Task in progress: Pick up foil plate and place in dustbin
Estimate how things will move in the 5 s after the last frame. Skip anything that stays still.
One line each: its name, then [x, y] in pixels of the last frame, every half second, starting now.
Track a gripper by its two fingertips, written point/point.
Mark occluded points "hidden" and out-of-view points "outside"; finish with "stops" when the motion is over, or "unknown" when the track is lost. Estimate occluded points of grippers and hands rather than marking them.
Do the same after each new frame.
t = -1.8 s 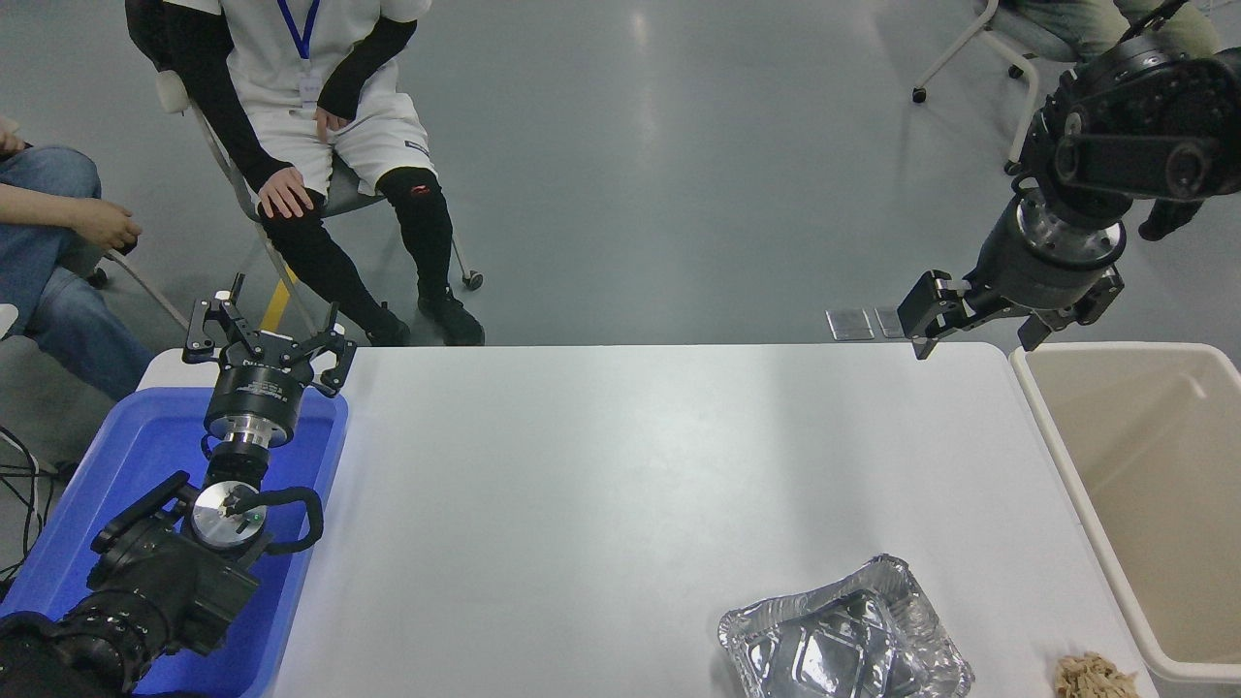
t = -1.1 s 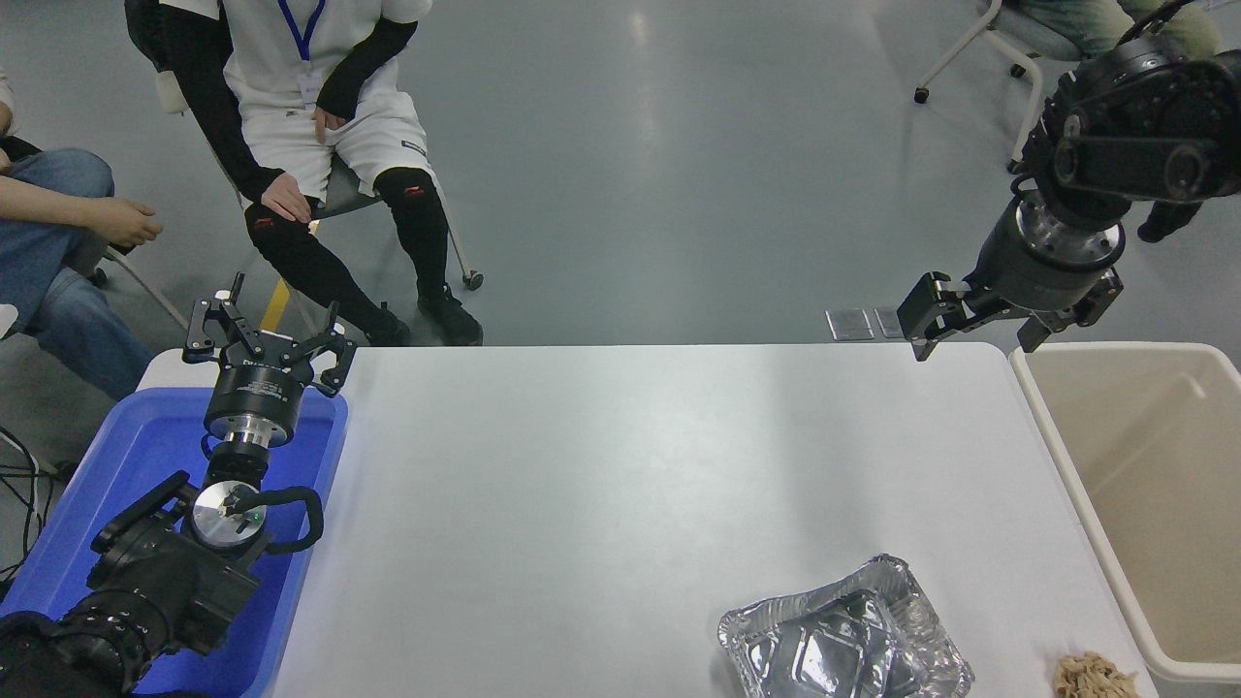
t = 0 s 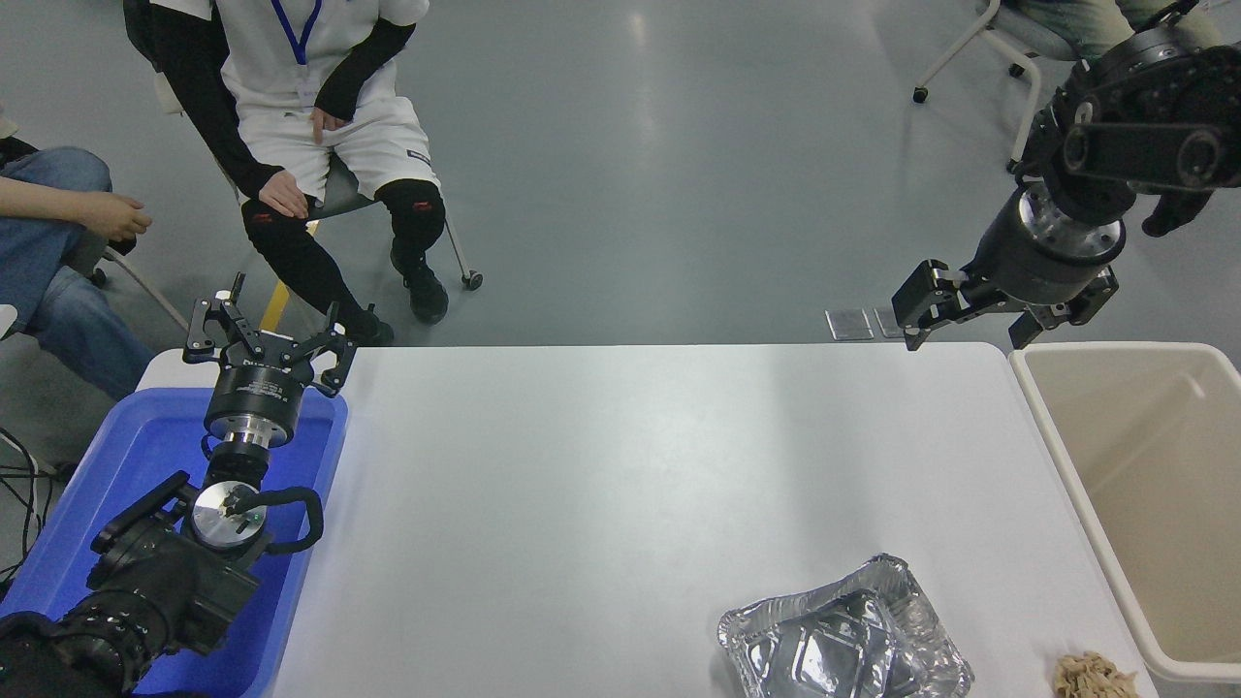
silver foil tray: [845, 642] [845, 642] [845, 642] [845, 642] [845, 642] [845, 642] [845, 642] [845, 642] [846, 640] [853, 629] [867, 604]
robot's right gripper: [918, 338]/[1016, 338] [927, 367]/[1023, 372] [897, 446]/[983, 447] [901, 518]/[979, 497] [911, 562]/[990, 543] [937, 594]/[1020, 593] [908, 600]/[987, 600] [889, 601]/[965, 605] [916, 623]/[916, 623] [928, 640]/[928, 640] [947, 615]/[947, 615]

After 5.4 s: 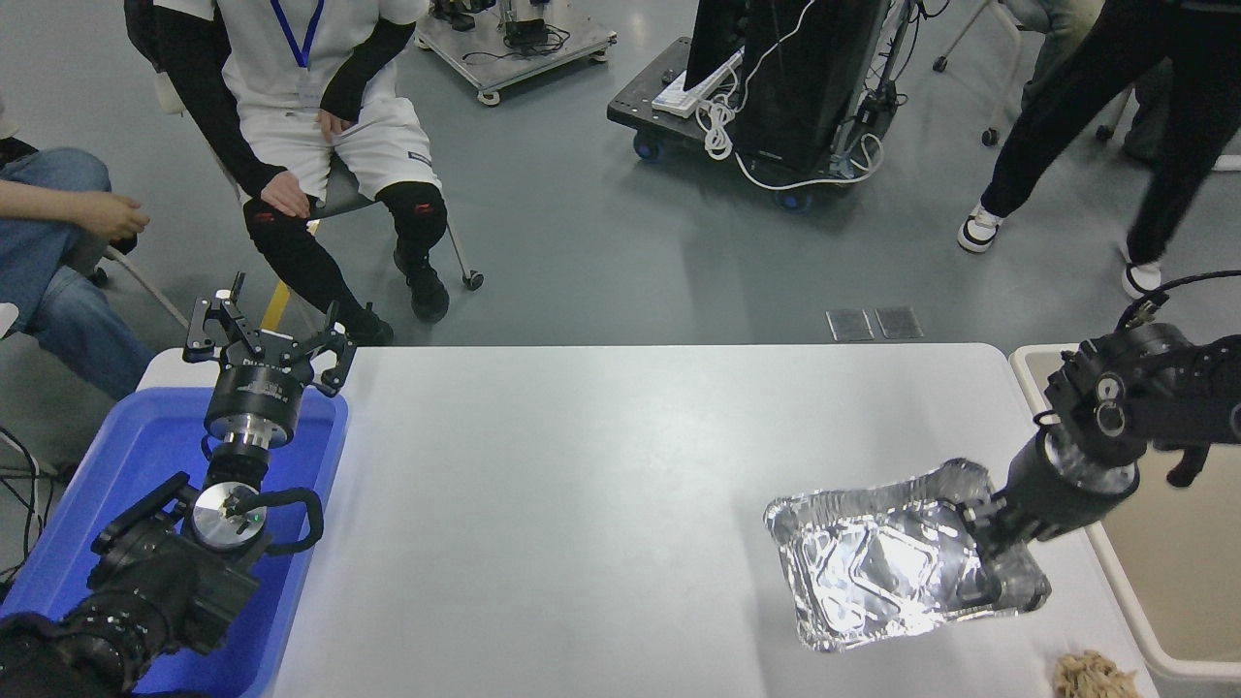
silver foil tray: [902, 556] [934, 447] [963, 341] [999, 309] [1084, 305] [1205, 320] [1225, 360] [1220, 404] [1216, 421] [1214, 432] [1212, 442]
robot's right gripper: [990, 553]/[990, 553] [1043, 415]/[1043, 415] [1069, 312]/[1069, 312] [1111, 290]/[1111, 290] outside outside outside outside outside outside outside

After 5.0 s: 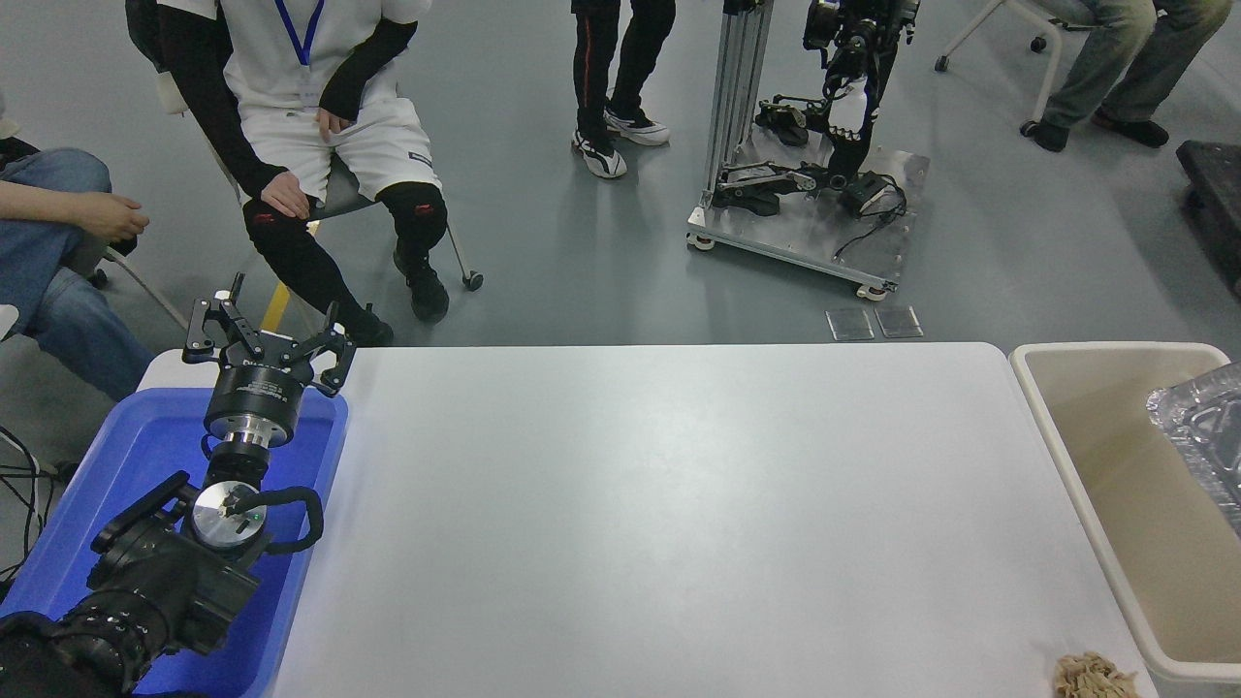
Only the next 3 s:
robot's right gripper: outside outside outside outside [1227, 435]/outside [1132, 442]/[1238, 481] [1048, 360]/[1158, 358]

